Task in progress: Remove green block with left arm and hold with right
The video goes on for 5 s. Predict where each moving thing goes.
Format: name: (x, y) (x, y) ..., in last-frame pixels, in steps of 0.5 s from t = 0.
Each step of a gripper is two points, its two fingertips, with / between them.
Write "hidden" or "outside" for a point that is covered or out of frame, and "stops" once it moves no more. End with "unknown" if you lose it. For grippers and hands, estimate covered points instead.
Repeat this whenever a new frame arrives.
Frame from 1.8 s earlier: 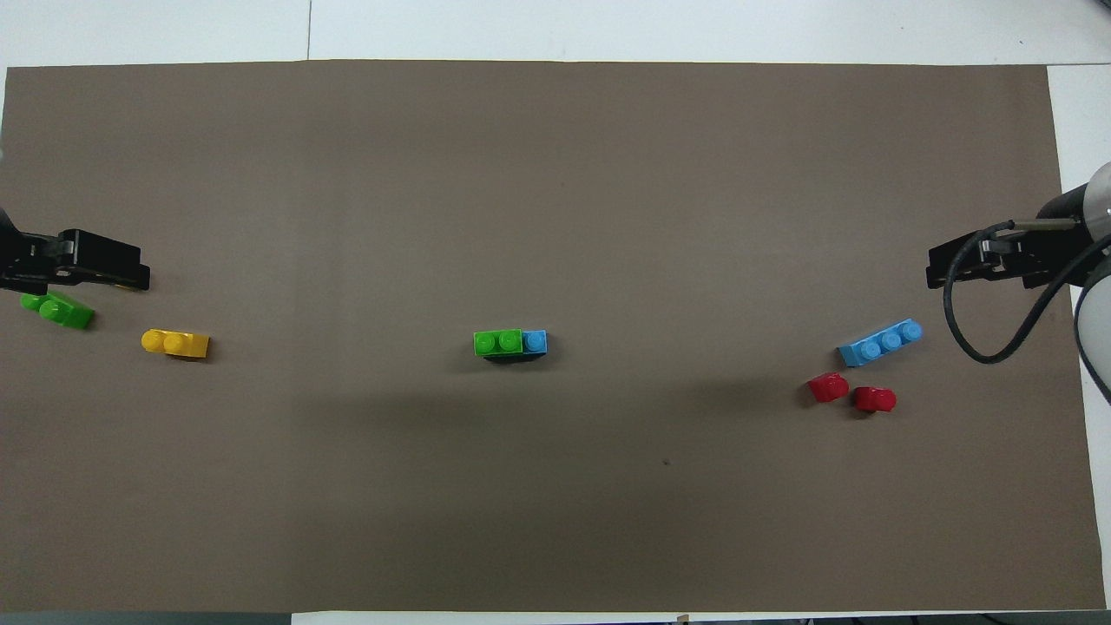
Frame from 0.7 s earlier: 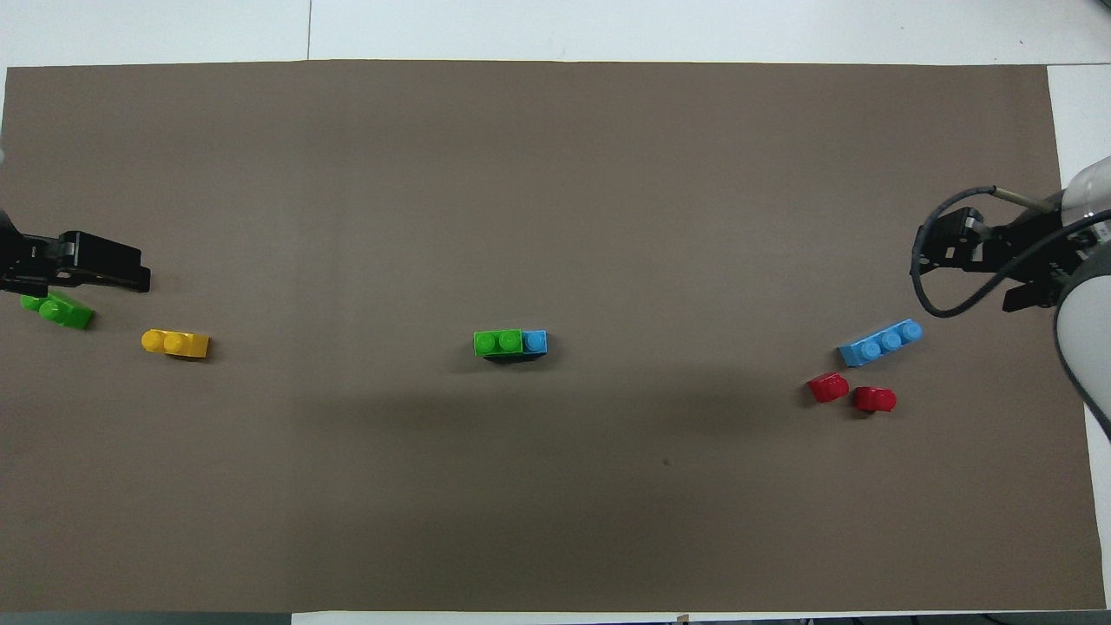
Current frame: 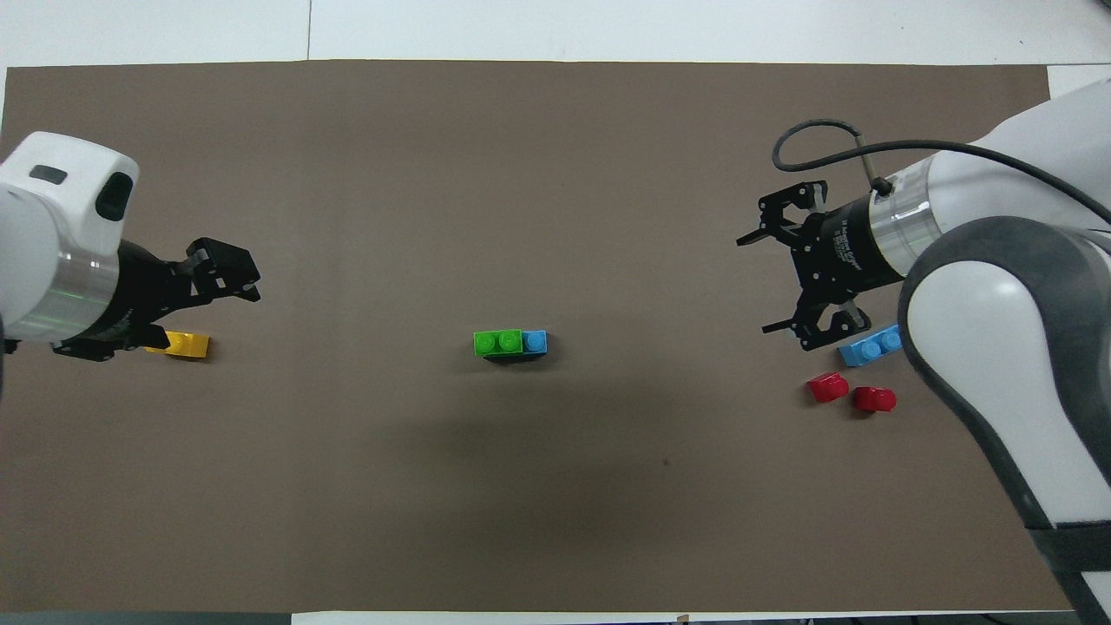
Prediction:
robot's left gripper: (252, 291)/(170, 334) (336, 305)/(266, 358) (399, 291)/(366, 365) (453, 292)/(444, 364) (469, 305)/(479, 372) (478, 308)/(493, 372) (490, 321)/(503, 382) (484, 318)/(497, 379) (484, 318)/(497, 380) (484, 329)/(488, 353) (483, 329)/(488, 352)
robot's right gripper: (773, 325)/(747, 246) (661, 338)/(652, 265) (618, 369)/(613, 301) (588, 380)/(584, 316) (568, 381)/(566, 320) (560, 370)/(557, 309) (547, 366)/(545, 305) (539, 354)/(538, 321) stops

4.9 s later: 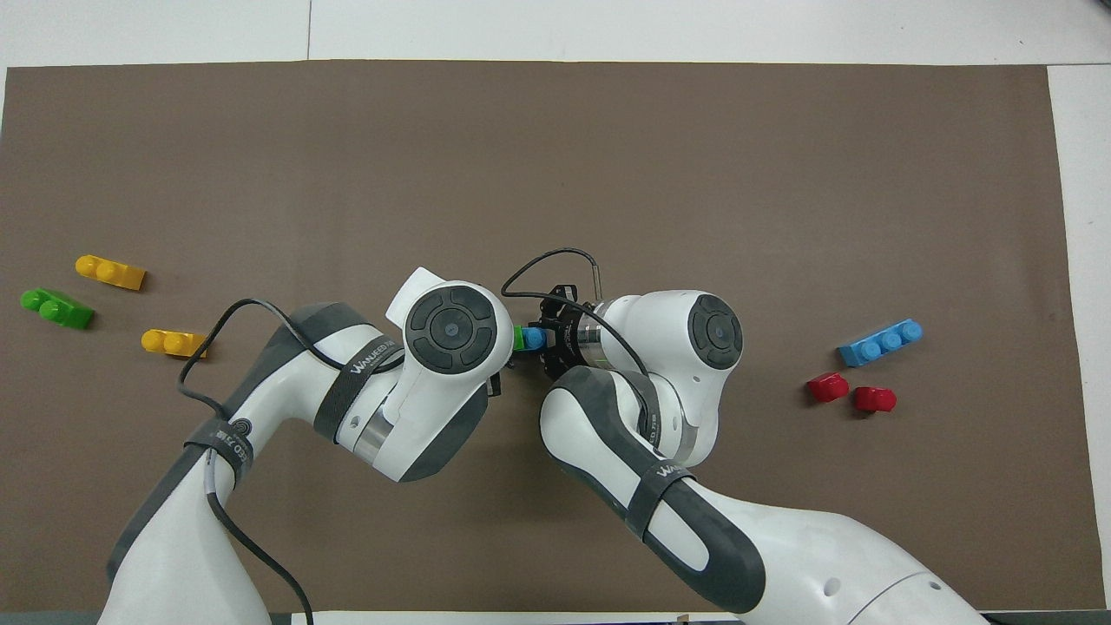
green toy brick: (498, 339) (470, 321) (418, 300) (322, 288) (241, 278) (237, 276) (247, 269) stops
long blue toy brick: (516, 340) (520, 334) (574, 277) (705, 266) (812, 261) (812, 279) stops
robot's left gripper: (484, 329)/(488, 352) (453, 312)/(458, 336) (384, 281)/(386, 306) (304, 263)/(301, 288) (230, 259)/(223, 282) (237, 259)/(228, 280) (241, 248)/(231, 271) (236, 215)/(207, 271) (210, 196)/(163, 250) (170, 223)/(93, 259) (142, 283)/(49, 294)
robot's right gripper: (540, 348)/(538, 326) (542, 343)/(541, 321) (637, 265)/(633, 241) (800, 243)/(797, 220) (832, 269)/(829, 246) (834, 286)/(829, 264) (840, 293)/(832, 252) (859, 287)/(847, 225) (931, 284)/(876, 234) (1003, 294)/(919, 274) (1032, 293)/(941, 291)

